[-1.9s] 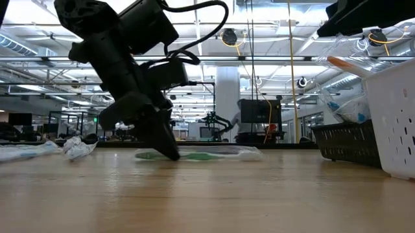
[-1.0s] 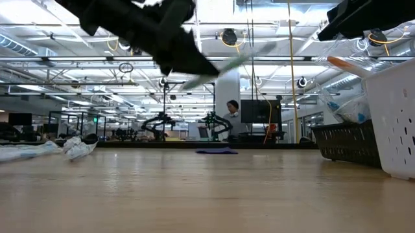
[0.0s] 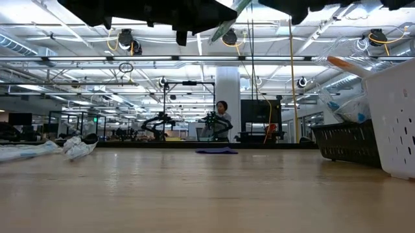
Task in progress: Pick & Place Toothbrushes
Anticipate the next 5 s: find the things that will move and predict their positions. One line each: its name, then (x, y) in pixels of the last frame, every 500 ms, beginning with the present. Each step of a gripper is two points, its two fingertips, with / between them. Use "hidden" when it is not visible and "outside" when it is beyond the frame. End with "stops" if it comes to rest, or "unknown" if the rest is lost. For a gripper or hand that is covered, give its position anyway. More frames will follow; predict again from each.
wrapped green toothbrush: (233, 14) (261, 13) (289, 12) (316, 11) hidden hidden hidden hidden hidden hidden hidden
robot's left gripper: (235, 15)/(235, 14) (242, 26)/(242, 25) (240, 28)/(242, 24) (236, 34)/(242, 27) (234, 37)/(241, 31) (234, 38)/(241, 30) (233, 39)/(240, 31) (232, 44)/(239, 36) (231, 45)/(238, 37) (232, 45)/(239, 37) (220, 53)/(227, 47)
robot's right gripper: outside/(259, 2) outside/(246, 5) (249, 6)/(249, 7) outside outside outside outside outside outside outside outside

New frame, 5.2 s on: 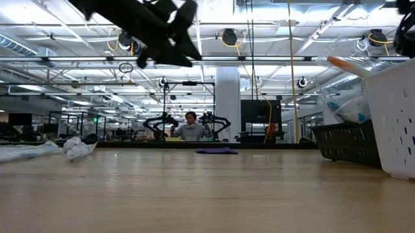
wrapped dark grey toothbrush: (73, 145) (73, 145) (73, 145) (72, 145) (72, 144) (74, 142) (88, 131) (142, 91) (193, 46) (237, 38) (255, 48)
robot's left gripper: (196, 64)/(204, 58) (122, 88)/(133, 84) (81, 113)/(95, 112) (58, 131)/(73, 133) (61, 143)/(76, 144) (72, 145)/(73, 145) (91, 133)/(92, 133) (157, 88)/(157, 88) (198, 36)/(198, 36) (240, 28)/(241, 28) (257, 39)/(257, 39)
robot's right gripper: outside outside/(326, 3) (298, 13)/(296, 16) (296, 18)/(294, 21) (294, 24)/(292, 27) (293, 26)/(291, 28) (295, 32)/(293, 35) (295, 29)/(293, 33) (279, 16)/(278, 20) (261, 15)/(261, 19) (261, 21)/(261, 28)

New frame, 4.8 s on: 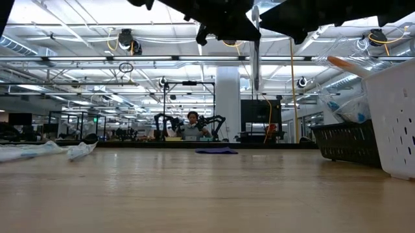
wrapped dark grey toothbrush: (255, 47) (254, 49) (259, 46) (292, 45) (325, 44) (359, 39) (395, 25) (410, 19) hidden hidden hidden
robot's left gripper: (260, 35)/(260, 34) (258, 36)/(258, 36) (263, 32)/(263, 32) (259, 38)/(263, 36) (245, 42)/(252, 40) (244, 45)/(250, 43) (244, 45)/(250, 43) (244, 45)/(250, 43) (244, 45)/(250, 43) (244, 45)/(250, 43) (200, 61)/(207, 58)
robot's right gripper: (260, 18)/(260, 25) (262, 21)/(262, 28) (258, 21)/(258, 26) (259, 23)/(259, 23) (298, 7)/(298, 7) (358, 2)/(358, 2) outside outside outside outside outside

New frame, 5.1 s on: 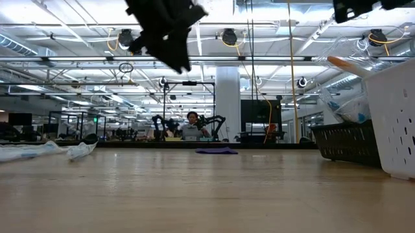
wrapped blue toothbrush: (81, 151) (81, 151) (81, 151) (80, 151) (77, 151) (74, 150) (77, 149) (81, 148) (180, 85) (228, 40) (246, 34)
robot's left gripper: (185, 71)/(193, 69) (132, 95)/(141, 95) (90, 124)/(100, 126) (84, 140)/(96, 142) (75, 143)/(88, 145) (65, 141)/(77, 144) (57, 159)/(71, 161) (90, 149)/(91, 149) (190, 87)/(190, 87) (237, 31)/(238, 31) (253, 26)/(253, 25)
robot's right gripper: outside (295, 23)/(291, 26) (294, 25)/(290, 28) (296, 32)/(292, 35) (296, 34)/(292, 36) (296, 34)/(292, 36) (296, 34)/(292, 36) (296, 34)/(292, 36) (292, 32)/(289, 35) (273, 23)/(272, 26) (269, 13)/(266, 22)

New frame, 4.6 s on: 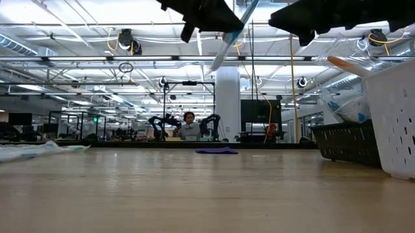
wrapped blue toothbrush: (235, 32) (249, 35) (264, 38) (282, 46) (300, 55) (317, 60) (334, 55) (350, 50) (360, 56) (359, 80) (359, 98)
robot's left gripper: (242, 27)/(242, 26) (255, 26)/(256, 26) (268, 33)/(268, 32) (265, 38)/(267, 36) (254, 25)/(256, 23) (251, 37)/(253, 35) (251, 37)/(253, 36) (250, 39)/(252, 37) (250, 39)/(252, 38) (250, 39)/(252, 37) (216, 70)/(218, 70)
robot's right gripper: (271, 19)/(269, 23) (269, 12)/(266, 21) (264, 18)/(263, 25) (262, 27)/(261, 28) (278, 30)/(277, 31) (308, 33)/(308, 33) (348, 36)/(346, 36) (357, 62)/(348, 63) (370, 54)/(350, 59) (377, 51)/(347, 58) (359, 30)/(334, 40)

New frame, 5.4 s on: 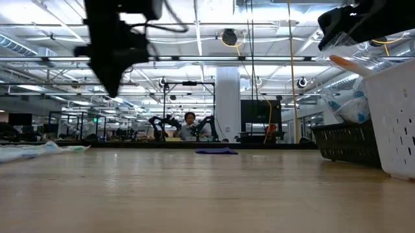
wrapped blue and white toothbrush: (25, 152) (25, 152) (25, 152) (25, 152) (25, 152) (24, 152) (26, 151) (50, 141) (119, 114) (154, 83) (184, 53)
wrapped white and green toothbrush: (56, 149) (56, 149) (56, 149) (56, 149) (56, 149) (55, 149) (55, 146) (71, 127) (122, 86) (149, 55) (170, 27)
robot's left gripper: (117, 98)/(119, 99) (65, 115)/(68, 117) (56, 134)/(61, 136) (56, 134)/(67, 138) (58, 135)/(68, 138) (56, 142)/(66, 145) (54, 156)/(56, 156) (87, 129)/(87, 129) (145, 80)/(145, 80) (178, 38)/(178, 38) outside
robot's right gripper: (341, 44)/(321, 49) (337, 53)/(317, 57) (337, 54)/(318, 57) (340, 63)/(320, 65) (337, 59)/(318, 62) (337, 59)/(318, 62) (336, 56)/(316, 60) (335, 56)/(316, 60) (332, 49)/(313, 54) (329, 45)/(311, 50) (280, 12)/(274, 20)

